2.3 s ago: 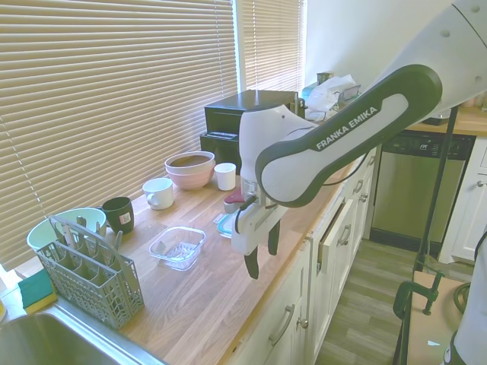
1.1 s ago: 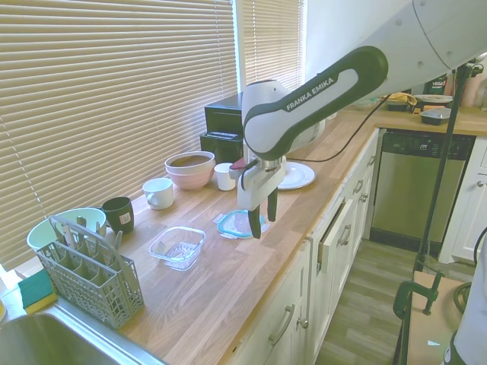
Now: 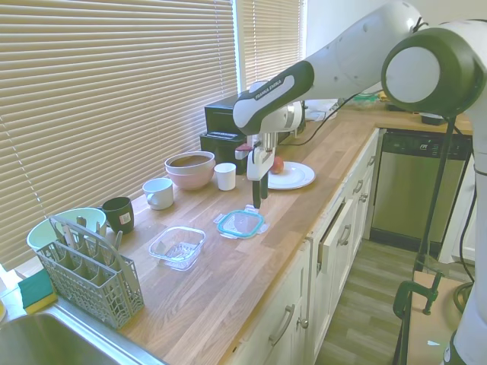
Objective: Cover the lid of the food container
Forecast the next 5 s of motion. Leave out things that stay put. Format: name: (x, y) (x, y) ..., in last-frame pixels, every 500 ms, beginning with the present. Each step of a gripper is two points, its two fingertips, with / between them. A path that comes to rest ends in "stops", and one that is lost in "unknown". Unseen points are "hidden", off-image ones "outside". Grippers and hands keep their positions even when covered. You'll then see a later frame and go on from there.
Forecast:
gripper: (264, 198)/(257, 206) (260, 198)/(255, 204) (251, 205)/(246, 211) (252, 207)/(246, 212) (248, 209)/(243, 213) (253, 207)/(247, 212) (255, 211)/(249, 215) (257, 212)/(252, 217) (257, 215)/(254, 217) (256, 216)/(255, 217) (253, 214)/(253, 214)

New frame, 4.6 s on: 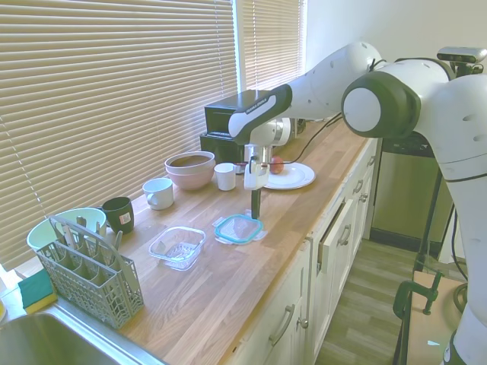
clear lid with teal rim: (239, 229) (237, 226) (235, 213) (234, 204) (222, 199) (210, 196) (198, 198) (189, 206) (183, 211) (178, 218) (175, 228)
gripper: (256, 216)/(255, 217) (252, 211)/(252, 211) (245, 188)/(245, 188) (237, 179)/(237, 179) (226, 177)/(226, 177) (214, 166)/(214, 166) (196, 172)/(196, 172) (186, 179)/(186, 179) (175, 192)/(175, 192) (166, 205)/(166, 205) (161, 229)/(161, 229)

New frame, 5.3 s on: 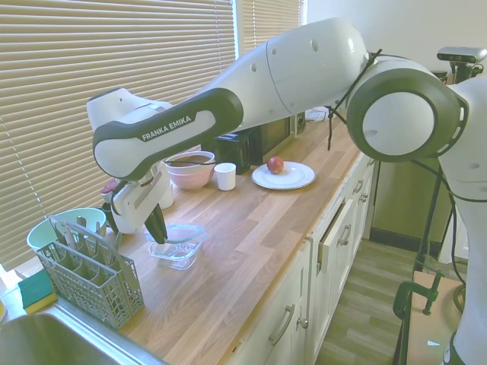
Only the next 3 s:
clear glass food container: (177, 248) (178, 245) (179, 241) (178, 242) (177, 243) (178, 241) (180, 238)
gripper: (162, 236)/(162, 236) (169, 241)/(169, 241) (173, 243)/(173, 243) (169, 244)/(169, 244) (168, 245)/(168, 245) (169, 244)/(166, 248) (173, 236)/(162, 249)

